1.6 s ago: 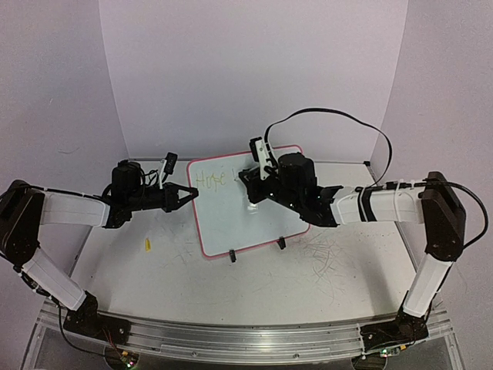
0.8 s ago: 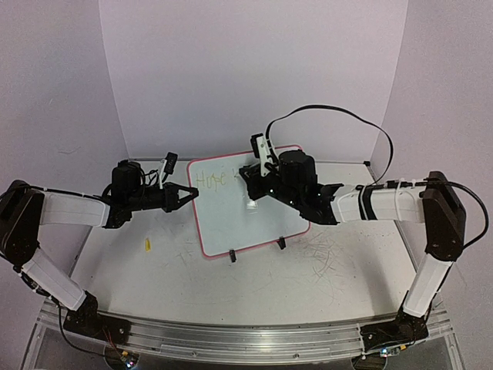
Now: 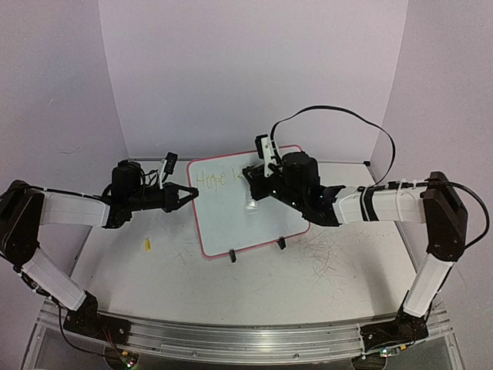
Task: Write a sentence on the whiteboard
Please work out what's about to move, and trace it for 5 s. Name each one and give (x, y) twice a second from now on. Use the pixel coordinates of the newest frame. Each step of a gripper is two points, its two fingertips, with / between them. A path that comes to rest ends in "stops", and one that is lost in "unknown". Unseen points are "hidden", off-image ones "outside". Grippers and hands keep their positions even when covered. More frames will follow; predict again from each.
yellow marker: (246, 179) (249, 178) (251, 176) (251, 177) (252, 175) (253, 173) (254, 173) (256, 174) stops
robot's right gripper: (246, 171)/(248, 170) (247, 174)/(249, 173) (252, 169)/(254, 169) (250, 171)/(252, 170) (255, 167)/(257, 167) (254, 165)/(256, 165) (251, 167)/(253, 167) (251, 175)/(253, 174) (261, 169)/(263, 168) (259, 171)/(261, 170) (255, 169)/(257, 168)

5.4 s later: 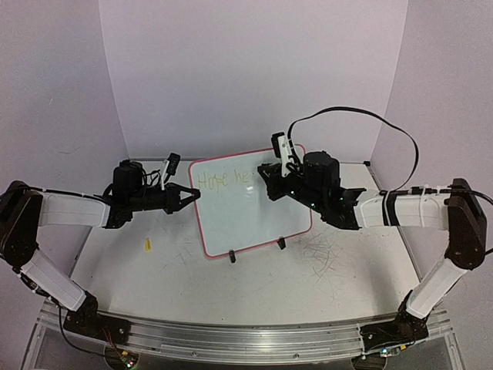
robot's right gripper: (260, 168)/(262, 167) (256, 166)/(258, 165) (255, 166)/(257, 165) (257, 167)/(259, 167) (259, 175)/(261, 174) (260, 162)/(262, 162) (263, 170)/(265, 169) (262, 170)/(264, 170) (266, 169)/(268, 168) (267, 161)/(269, 161) (264, 162)/(266, 162)

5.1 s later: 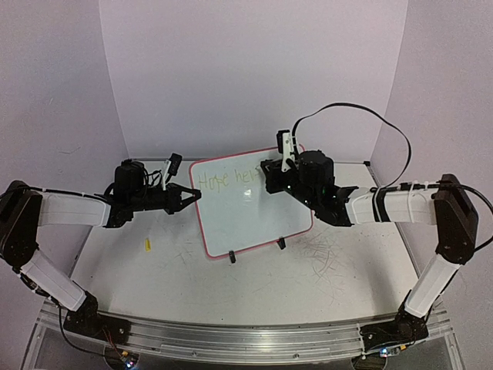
yellow marker: (265, 170) (268, 178) (270, 175) (272, 171) (273, 172) (274, 175) (274, 177) (280, 177) (285, 176) stops
robot's right gripper: (264, 163)/(266, 163) (267, 173)/(269, 173) (269, 168)/(271, 168) (272, 166)/(274, 166) (271, 163)/(273, 163) (273, 167)/(275, 167) (274, 171)/(276, 171) (272, 162)/(274, 162) (286, 169)/(288, 169) (292, 167)/(294, 166) (287, 168)/(289, 168)

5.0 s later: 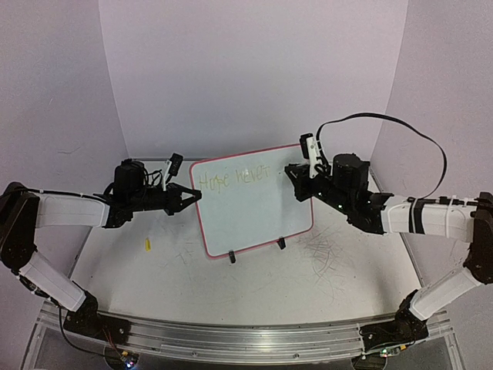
yellow marker: (287, 174) (265, 186) (224, 206) (216, 212) (219, 209) (217, 212) (217, 213) (220, 217) (223, 221) stops
robot's right gripper: (287, 168)/(289, 168) (262, 179)/(264, 177) (219, 201)/(220, 199) (213, 206)/(215, 204) (217, 202)/(219, 200) (214, 206)/(216, 204) (215, 207)/(217, 206) (219, 213)/(221, 211) (223, 217)/(225, 216) (216, 217)/(218, 215) (223, 209)/(225, 208)

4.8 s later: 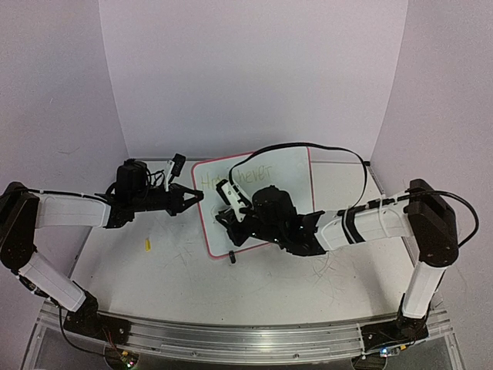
yellow marker: (222, 222) (227, 214) (226, 214) (228, 220) (228, 220) (228, 216) (228, 213) (228, 212) (229, 211) (233, 210) (236, 209)
robot's right gripper: (218, 216)/(220, 215) (225, 207)/(227, 205) (224, 208)/(225, 206) (226, 214)/(228, 212) (227, 214)/(229, 212) (226, 209)/(228, 208) (226, 208)/(228, 207) (227, 205)/(229, 203) (227, 205)/(229, 204) (232, 214)/(234, 212) (235, 202)/(236, 201)

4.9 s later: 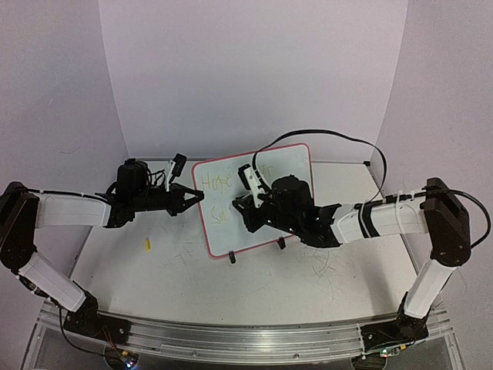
robot's right gripper: (235, 202)/(236, 201) (231, 205)/(233, 204) (232, 203)/(234, 202) (233, 202)/(235, 201) (235, 213)/(237, 212) (234, 207)/(236, 206) (239, 204)/(241, 203) (237, 203)/(239, 202) stops

